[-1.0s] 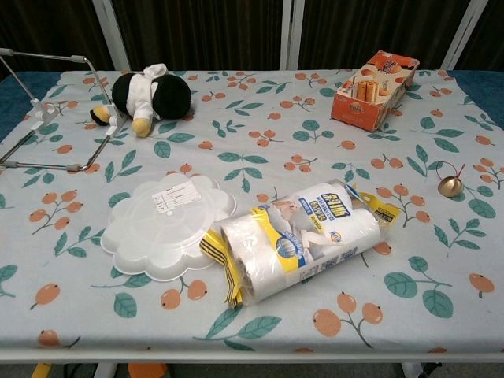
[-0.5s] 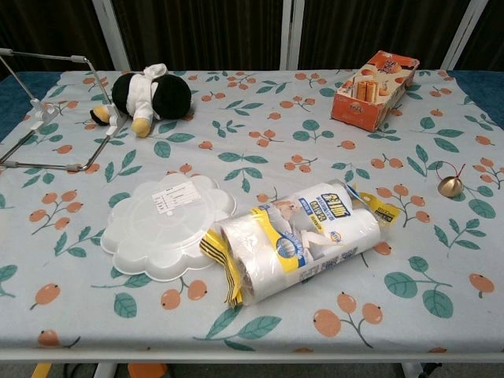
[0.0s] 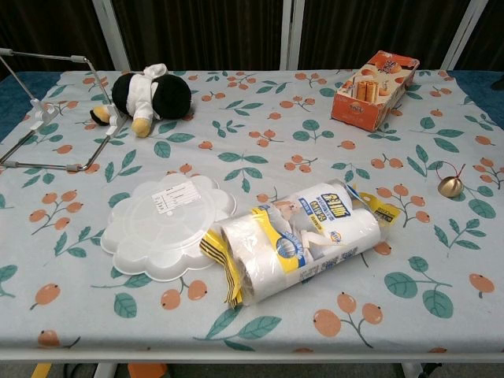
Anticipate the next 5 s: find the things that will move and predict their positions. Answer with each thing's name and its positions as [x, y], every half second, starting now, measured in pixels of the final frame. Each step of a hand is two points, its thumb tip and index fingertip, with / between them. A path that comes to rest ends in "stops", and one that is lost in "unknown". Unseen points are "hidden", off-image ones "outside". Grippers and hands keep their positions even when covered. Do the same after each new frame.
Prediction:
small brass bell with red string: [450, 186] [450, 186] [450, 186] [450, 186] [450, 186] [450, 186] [450, 186] [450, 186] [450, 187] [450, 185] [453, 143]
robot hand: [502, 158]/[491, 87] [481, 174]/[421, 115] [465, 190]/[412, 143] [465, 192]/[425, 161] [464, 189]/[435, 166] [463, 188]/[442, 170] [461, 184]/[446, 172] [459, 182]/[450, 172] [458, 181]/[452, 176] [457, 178]/[453, 175] [456, 171]/[452, 168]

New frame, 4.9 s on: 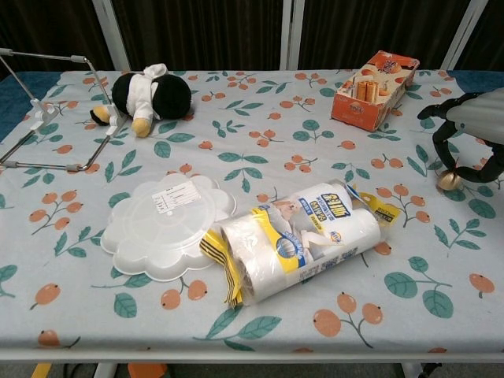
small brass bell with red string: [450, 179] [468, 1] hidden hidden hidden hidden hidden [487, 75] [502, 74] [484, 136] [459, 170]
robot hand: [456, 171]/[452, 168] outside outside outside outside outside outside [502, 60]/[502, 56] outside [493, 128]/[490, 124] [465, 162]/[462, 158]

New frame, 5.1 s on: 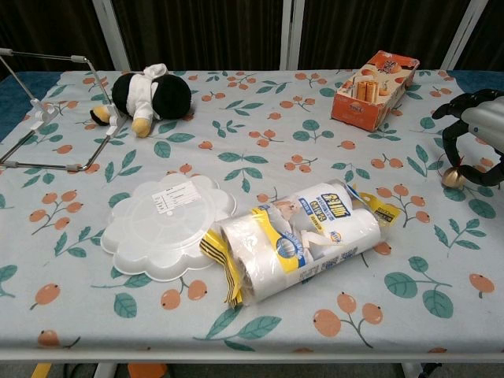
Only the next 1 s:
robot hand: [459, 169]/[456, 165] [461, 175]/[458, 171] [471, 182]/[435, 133]

